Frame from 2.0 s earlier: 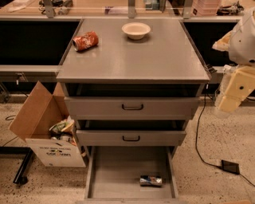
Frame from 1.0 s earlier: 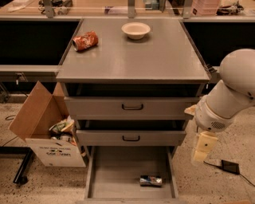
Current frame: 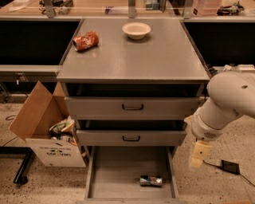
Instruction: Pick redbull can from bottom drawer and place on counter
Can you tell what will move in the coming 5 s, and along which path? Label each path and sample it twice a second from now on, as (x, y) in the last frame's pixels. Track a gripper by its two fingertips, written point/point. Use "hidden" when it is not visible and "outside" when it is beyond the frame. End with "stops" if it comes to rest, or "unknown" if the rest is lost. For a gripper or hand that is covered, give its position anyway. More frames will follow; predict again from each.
robot gripper: (194, 170)/(184, 120) (189, 176)/(181, 129) (184, 182)/(178, 138) (181, 186)/(175, 144) (179, 188)/(173, 146) (170, 193)/(162, 154) (164, 197)/(155, 160) (158, 200)/(150, 166) (156, 199)/(148, 166) (157, 197)/(149, 164) (156, 195)/(149, 163)

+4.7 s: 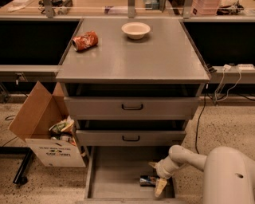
blue and silver Red Bull can: (151, 181) (151, 181) (151, 181) (151, 181) (151, 179) (151, 177) (150, 175) (153, 171) (155, 170) (156, 169) (158, 165)
robot gripper: (157, 196)/(149, 164) (156, 194)/(149, 162) (155, 192)/(150, 161) (153, 193)/(149, 162) (152, 190)/(148, 164) (150, 186)/(148, 167) (148, 181)/(147, 169) (151, 178)/(150, 165) (152, 177)/(151, 164) (153, 176)/(151, 163) (156, 173)/(153, 159)

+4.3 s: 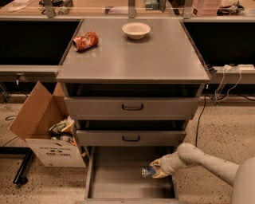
blue and silver Red Bull can: (155, 170) (157, 167) (159, 163) (160, 161) (161, 158) (164, 151) (165, 140) (164, 127) (161, 98) (155, 84) (150, 69)
robot gripper: (152, 177)/(150, 165) (155, 174)/(152, 160) (158, 171)/(154, 156) (161, 169)/(155, 153) (162, 167)/(156, 150) (166, 162)/(157, 144) (167, 151)/(156, 134) (166, 138)/(155, 122) (163, 110)/(152, 94) (158, 95)/(146, 79) (153, 80)/(140, 65)

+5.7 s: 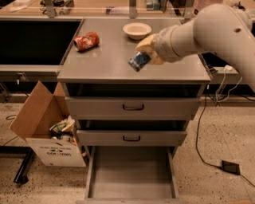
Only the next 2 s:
blue and silver Red Bull can: (145, 53) (142, 48) (140, 46) (139, 48) (137, 50)
robot gripper: (149, 63)/(136, 49) (145, 56)/(133, 43) (143, 54)/(131, 41) (142, 56)/(130, 44) (140, 58)/(129, 45)

